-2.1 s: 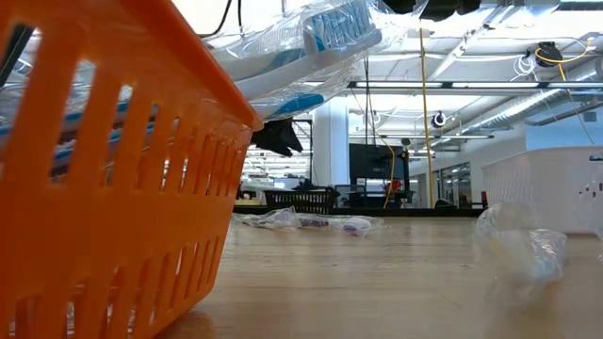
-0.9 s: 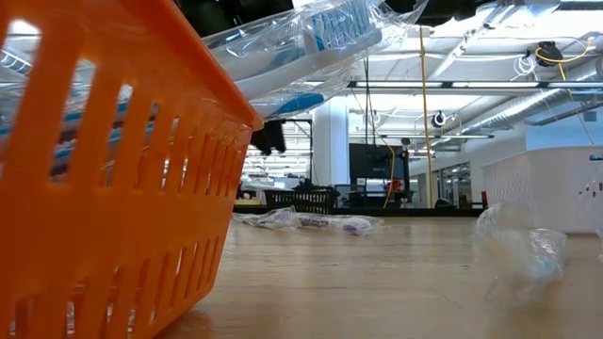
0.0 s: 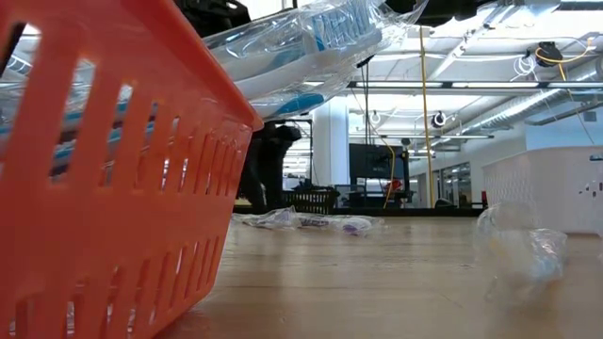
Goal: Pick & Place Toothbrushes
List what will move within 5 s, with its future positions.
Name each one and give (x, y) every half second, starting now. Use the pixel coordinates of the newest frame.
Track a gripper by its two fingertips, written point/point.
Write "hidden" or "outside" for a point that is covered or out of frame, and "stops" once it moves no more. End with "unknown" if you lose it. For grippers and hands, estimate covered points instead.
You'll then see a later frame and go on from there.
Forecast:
wrapped pale purple toothbrush: (256, 219) (256, 219) (256, 219) (253, 220) (247, 210) (260, 151) (267, 112) (289, 93) (312, 86) (324, 85) (325, 85)
robot's left gripper: (285, 197)/(269, 202) (285, 215)/(268, 221) (285, 218)/(268, 225) (279, 221)/(269, 225) (272, 217)/(272, 218) (288, 150)/(288, 150) (328, 62)/(328, 62) (338, 43)/(338, 43) (353, 25)/(353, 25) (362, 38)/(362, 38) (364, 36)/(364, 36)
robot's right gripper: (377, 18)/(376, 22) (377, 18)/(376, 22) (377, 17)/(376, 22) (377, 17)/(376, 22) (377, 18)/(376, 22) (378, 24)/(377, 27) (375, 19)/(375, 22) (367, 25)/(369, 29) (358, 1)/(359, 8) (354, 6)/(356, 13) (355, 10)/(357, 16)

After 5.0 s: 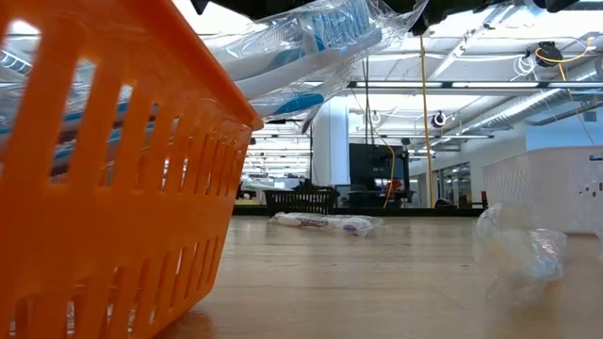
wrapped pale purple toothbrush: (325, 85) (325, 85) (324, 85) (359, 97) (409, 105) (463, 107) (507, 109) (520, 114) (537, 128) hidden hidden
robot's left gripper: (364, 36)/(364, 36) (364, 36)/(364, 36) (363, 37)/(363, 37) (362, 41)/(363, 39) (357, 51)/(358, 50) (356, 52)/(357, 51) (356, 53)/(357, 51) (356, 53)/(357, 51) (356, 53)/(357, 51) (356, 53)/(357, 51) (332, 92)/(331, 92)
robot's right gripper: (355, 10)/(357, 16) (355, 11)/(357, 16) (356, 16)/(357, 18) (365, 35)/(365, 36) (413, 42)/(414, 43) (467, 51)/(467, 53) (503, 53)/(503, 55) (508, 57)/(508, 59) (506, 86)/(505, 90) (504, 85)/(503, 91) (490, 66)/(489, 74)

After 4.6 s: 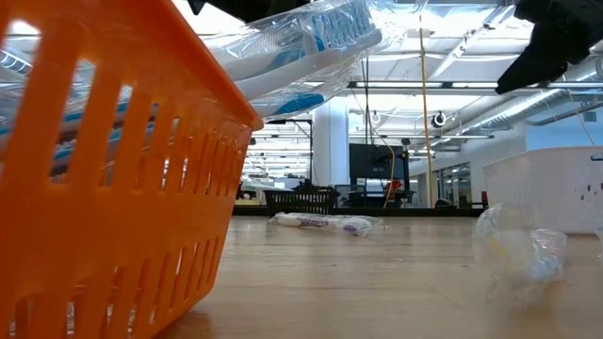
wrapped purple and white toothbrush: (326, 223) (326, 223) (326, 223) (326, 223) (326, 223) (326, 223) (326, 223) (326, 223) (324, 223) (320, 218) (328, 186)
robot's left gripper: (356, 53)/(357, 51) (328, 102)/(326, 103) (327, 163)/(323, 166) (325, 178)/(322, 182) (333, 177)/(332, 179) (342, 165)/(347, 164) (338, 171)/(338, 173) (331, 176)/(323, 185) (332, 213)/(321, 226) (323, 223)/(322, 224) (337, 178)/(337, 179)
robot's right gripper: (501, 82)/(500, 88) (490, 65)/(488, 73) (488, 75)/(486, 82) (481, 74)/(478, 81) stops

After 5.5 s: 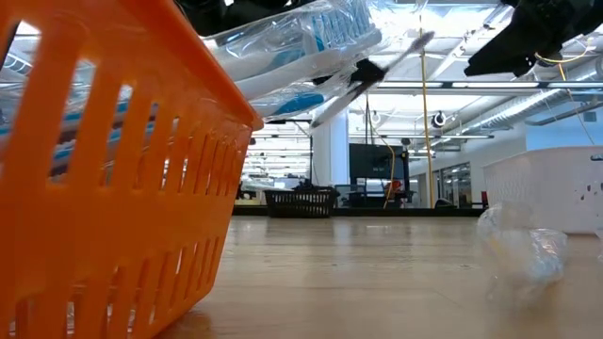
wrapped purple and white toothbrush: (371, 81) (374, 49) (381, 49) (385, 50) (385, 52) (387, 56) (433, 60) (485, 76) (515, 92) (519, 102) (519, 148)
robot's left gripper: (383, 71)/(383, 71) (394, 21)/(395, 21) (395, 16)/(395, 15) (395, 18)/(395, 17) (395, 19)/(396, 18) (390, 35)/(393, 31) (383, 59)/(389, 52) (378, 75)/(384, 70) stops
robot's right gripper: (471, 61)/(468, 70) (444, 25)/(440, 35) outside/(410, 2) (397, 1)/(396, 9) (387, 6)/(388, 11) (387, 16)/(387, 17) (428, 31)/(428, 31) (477, 51)/(477, 51) (499, 77)/(499, 78) (510, 73)/(506, 78) (518, 74)/(503, 87)

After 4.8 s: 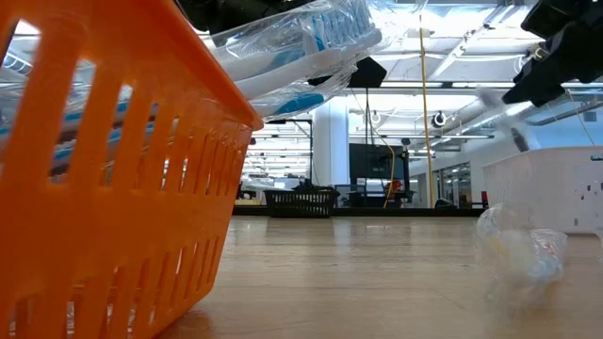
wrapped purple and white toothbrush: (512, 130) (530, 176) stops
wrapped orange toothbrush: (519, 247) (519, 247) (519, 247) (519, 247) (503, 246) (476, 244) (449, 243) (430, 223) (420, 183) (417, 119) (411, 103)
robot's left gripper: (381, 78)/(384, 71) (382, 76)/(385, 69) (398, 52)/(397, 36) (392, 70)/(394, 59) (392, 70)/(395, 59) (393, 69)/(396, 58) (392, 70)/(395, 59) (392, 70)/(395, 59) (394, 67)/(397, 56) stops
robot's right gripper: (517, 88)/(507, 97) (517, 66)/(501, 81) (505, 60)/(490, 74) (518, 92)/(492, 109) (568, 148)/(524, 161) (563, 216)/(516, 217) (545, 257)/(504, 251) (521, 253)/(517, 252) (494, 184)/(492, 184) (476, 130)/(474, 131) (456, 106)/(455, 106)

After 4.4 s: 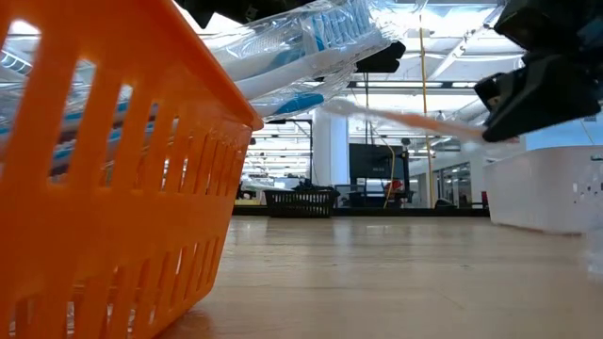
wrapped orange toothbrush: (418, 122) (413, 106) (407, 90) (395, 85) (375, 97) (355, 109) (312, 114) (226, 108) (108, 94) (42, 98) (32, 107)
robot's left gripper: (396, 63)/(399, 52) (395, 64)/(399, 52) (386, 82)/(391, 74) (380, 91)/(384, 85) (380, 91)/(381, 90) (345, 133)/(345, 133) (313, 142)/(313, 142) (233, 130)/(233, 130) (151, 112)/(151, 112) (65, 134)/(65, 134) (51, 138)/(52, 138)
robot's right gripper: (481, 139)/(479, 139) (457, 113)/(456, 114) (455, 100)/(454, 100) (447, 85)/(445, 85) (447, 84)/(443, 86) (450, 84)/(443, 87) (450, 84)/(443, 87) (451, 87)/(445, 90) (452, 90)/(445, 92) stops

